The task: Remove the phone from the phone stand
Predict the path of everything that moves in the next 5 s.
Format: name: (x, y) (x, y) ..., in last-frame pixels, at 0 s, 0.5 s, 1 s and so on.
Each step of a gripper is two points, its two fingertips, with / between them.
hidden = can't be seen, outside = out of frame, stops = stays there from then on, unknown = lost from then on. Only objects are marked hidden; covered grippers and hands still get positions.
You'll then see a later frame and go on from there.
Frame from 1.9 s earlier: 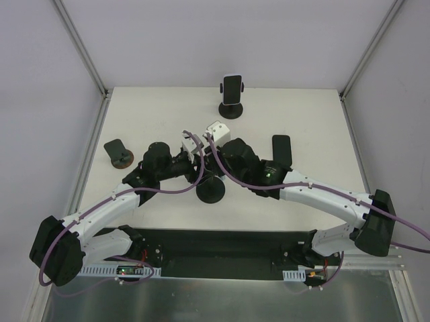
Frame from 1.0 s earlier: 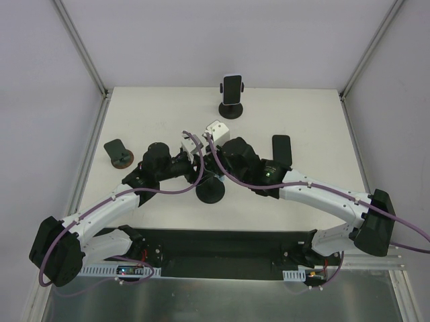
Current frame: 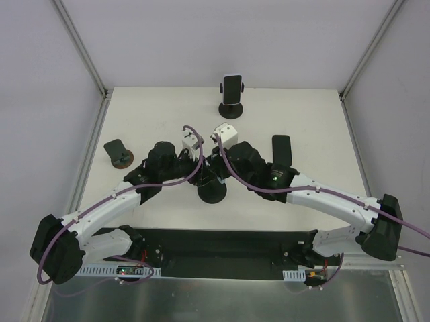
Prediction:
light blue phone: (215, 169) (221, 168) (231, 168) (222, 169) (218, 169) (219, 168) (219, 168) (218, 167) (220, 166) (221, 162) (219, 161)
robot's left gripper: (207, 166)/(214, 172) (209, 166)/(215, 170) (195, 154)/(196, 154) (201, 151)/(211, 165) (210, 161)/(219, 176) (212, 164)/(220, 175) (215, 168)/(219, 173) (211, 169)/(215, 172) (212, 166)/(216, 169) (212, 165)/(215, 168) (211, 161)/(217, 168)
robot's right gripper: (214, 160)/(216, 159) (218, 158)/(220, 157) (230, 163)/(232, 162) (220, 159)/(222, 158) (215, 158)/(217, 157) (215, 158)/(217, 157) (215, 159)/(217, 157) (216, 161)/(218, 160) (225, 157)/(227, 156) (222, 157)/(224, 156) (218, 155)/(220, 154)

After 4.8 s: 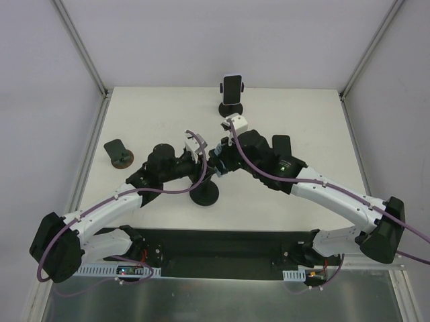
light blue phone: (219, 161) (218, 160) (219, 162) (220, 163) (217, 165) (217, 165) (223, 160) (241, 166) (248, 167) (253, 169) (256, 169)
black clamp phone stand: (208, 180) (208, 180) (209, 181) (210, 182) (209, 184) (207, 185) (206, 181) (197, 174) (196, 175) (186, 166) (165, 151)
robot's left gripper: (213, 163)/(216, 167) (214, 163)/(218, 166) (215, 163)/(219, 167) (217, 171)/(219, 174) (215, 171)/(217, 174) (211, 171)/(214, 173) (213, 166)/(215, 168) (195, 152)/(198, 153) (198, 153)/(201, 154) (191, 150)/(194, 152) (160, 131)/(164, 132)
robot's right gripper: (219, 155)/(221, 154) (218, 154)/(220, 153) (219, 155)/(221, 154) (219, 158)/(221, 157) (217, 160)/(219, 158) (218, 163)/(221, 162) (227, 160)/(230, 159) (246, 169)/(248, 168) (251, 170)/(254, 169) (256, 173)/(258, 172) (258, 172)/(260, 171)

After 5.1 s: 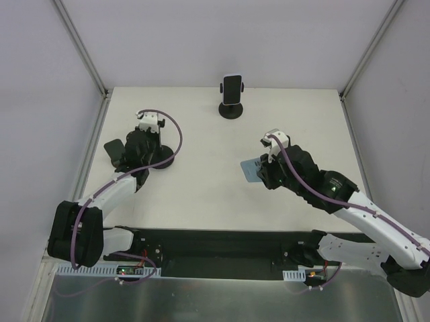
light blue phone: (256, 169) (257, 171) (257, 172) (256, 173) (254, 174) (241, 167) (232, 162) (230, 162) (232, 165) (232, 161) (235, 164)
black clamp phone stand: (158, 147) (152, 145) (149, 144) stops
robot's left gripper: (154, 129)/(158, 129) (146, 127)/(150, 128) (140, 127)/(149, 127) (125, 119)/(150, 119) (172, 120)/(197, 137) (225, 162)/(237, 187) (219, 160)/(233, 179) (222, 165)/(224, 168) (226, 171)/(227, 173) (227, 170)/(228, 171) (232, 173)/(233, 174)
robot's right gripper: (259, 172)/(261, 171) (260, 174)/(262, 172) (259, 175)/(262, 174) (259, 175)/(261, 174) (256, 174)/(258, 174) (245, 168)/(247, 168) (236, 164)/(237, 164) (233, 162)/(235, 163) (230, 156)/(247, 159) (241, 153)/(260, 148) (228, 160)/(246, 152)

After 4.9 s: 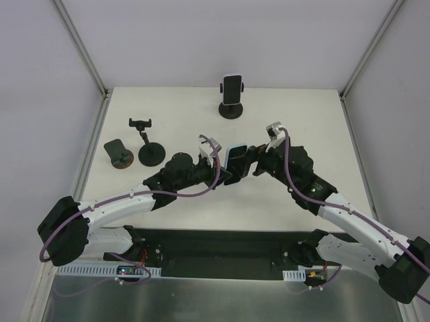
light blue phone: (235, 164) (236, 165) (237, 166) (253, 164) (286, 156) (303, 152) stops
robot's left gripper: (232, 172)/(233, 173) (233, 173)/(234, 174) (233, 173)/(234, 174) (218, 156)/(232, 166) (174, 129)/(196, 135) stops
robot's right gripper: (229, 159)/(247, 151) (225, 162)/(244, 154) (225, 161)/(243, 155) (243, 152)/(262, 147) (280, 142)/(298, 145) (298, 141)/(316, 142) (295, 147)/(312, 148) (294, 147)/(310, 146) stops

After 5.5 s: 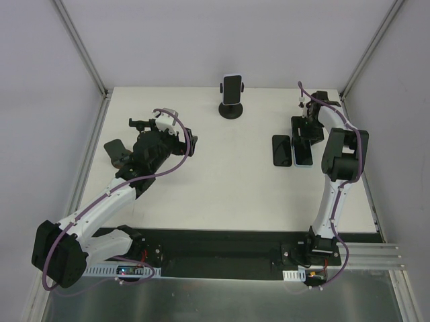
lavender phone: (232, 89) (232, 89) (232, 89) (232, 89) (232, 89) (231, 90) (231, 97) (226, 140) (224, 172) stops
black clamp phone stand: (231, 103) (231, 103) (231, 103) (231, 103) (231, 103) (231, 103) (230, 107) (221, 149) (216, 180) stops
robot's left gripper: (175, 129)/(197, 136) (175, 129)/(197, 136) (175, 129)/(197, 135) (174, 128)/(196, 135) (174, 128)/(196, 135) (174, 128)/(196, 135) (174, 128)/(196, 135) (176, 125)/(198, 136) (196, 135)/(208, 160) (210, 154)/(214, 178) (214, 156)/(218, 180)
robot's right gripper: (294, 144)/(310, 144) (293, 142)/(313, 142) (280, 105)/(302, 105) (236, 83)/(257, 78) (222, 81)/(243, 76) (222, 82)/(240, 77) (224, 91)/(240, 85) (217, 135)/(229, 122) (215, 170)/(221, 153) (217, 175)/(223, 155) (224, 170)/(235, 148)

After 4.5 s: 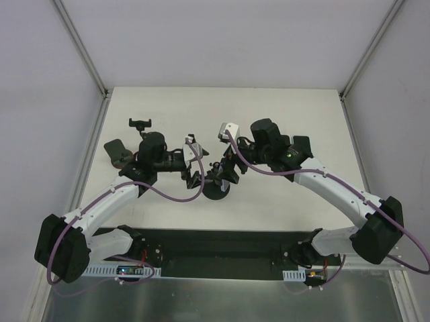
lavender phone: (224, 174) (226, 172) (228, 171) (229, 171) (230, 169) (230, 167) (231, 166) (232, 166) (233, 165) (236, 165) (241, 163)
robot's left gripper: (210, 154)/(214, 178) (214, 156)/(218, 180) (223, 163)/(229, 184) (222, 162)/(231, 181) (220, 156)/(230, 176) (222, 159)/(229, 172) (226, 164)/(228, 169) (224, 162)/(227, 167) (224, 161)/(228, 165) stops
robot's right gripper: (217, 176)/(223, 155) (224, 170)/(235, 148) (234, 168)/(252, 152) (227, 172)/(244, 160) (232, 166)/(233, 165) (232, 165)/(234, 164) (229, 161)/(235, 158) (229, 157)/(231, 156) (234, 159)/(236, 158) (241, 158)/(243, 157) (247, 156)/(249, 156)

